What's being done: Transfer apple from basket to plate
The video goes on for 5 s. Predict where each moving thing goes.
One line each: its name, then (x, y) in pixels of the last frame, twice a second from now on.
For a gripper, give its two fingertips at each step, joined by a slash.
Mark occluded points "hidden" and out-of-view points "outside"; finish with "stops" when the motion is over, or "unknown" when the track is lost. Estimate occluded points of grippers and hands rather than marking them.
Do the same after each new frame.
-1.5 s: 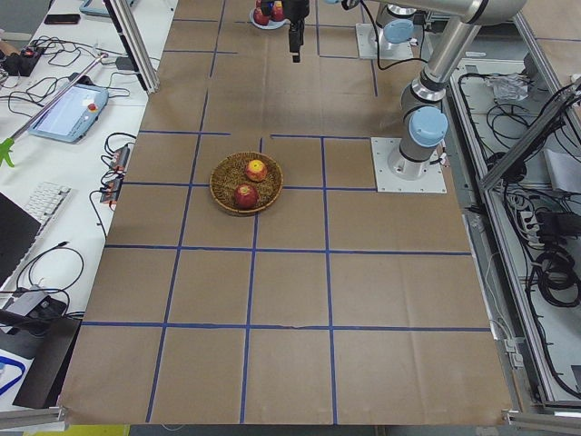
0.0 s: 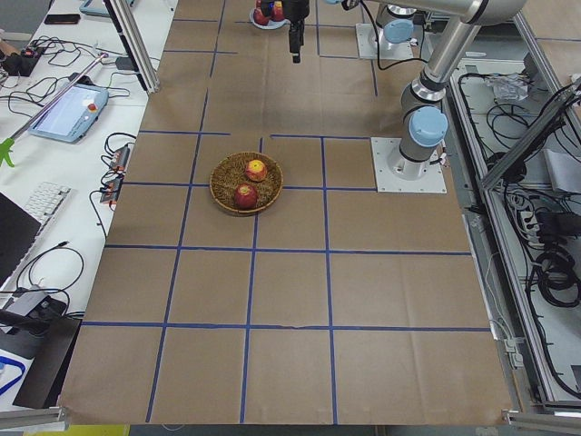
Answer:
red-yellow apple: (256, 170) (256, 170) (256, 170) (256, 170) (256, 170) (256, 170) (256, 170) (256, 170) (257, 170) (253, 145) (249, 113)
robot's left gripper: (297, 63)/(300, 48) (297, 64)/(301, 48) (298, 66)/(302, 51) (297, 77)/(303, 60) (299, 105)/(305, 86) (274, 132)/(283, 112) (254, 155)/(266, 137) (247, 171)/(260, 153) (255, 177)/(266, 159) (252, 169)/(259, 159) (246, 128)/(253, 119)

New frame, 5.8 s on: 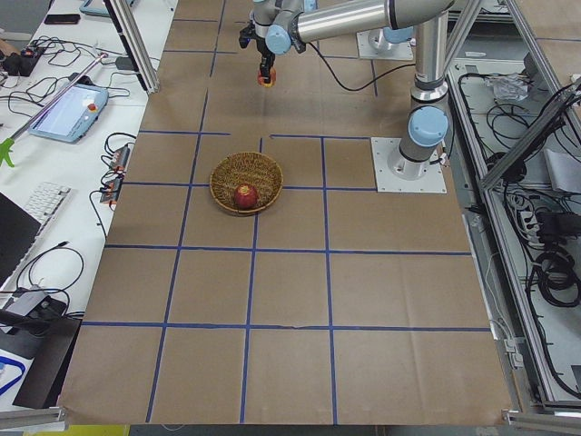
robot's left gripper: (266, 84)/(269, 77) (272, 82)/(275, 74) (273, 86)/(275, 78) (272, 89)/(274, 82) (269, 88)/(273, 74) (271, 77)/(276, 64) (280, 67)/(287, 53) (303, 68)/(310, 51) (315, 71)/(321, 54) stops
robot's right gripper: outside outside outside outside outside outside outside (277, 8)/outside (270, 43)/(271, 30) (266, 75)/(268, 61) (269, 89)/(270, 75)

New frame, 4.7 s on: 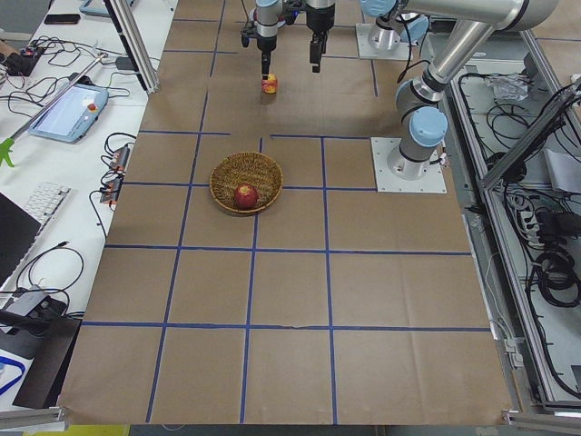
red-yellow apple: (269, 84) (269, 84) (267, 74) (264, 46) (260, 19) (261, 11) (263, 6) (264, 2) stops
robot's right gripper: (267, 82)/(268, 68) (269, 91)/(271, 78) (269, 92)/(270, 81) (265, 79)/(266, 71) (258, 28)/(259, 21) outside outside (267, 0)/outside (268, 4)/outside outside outside

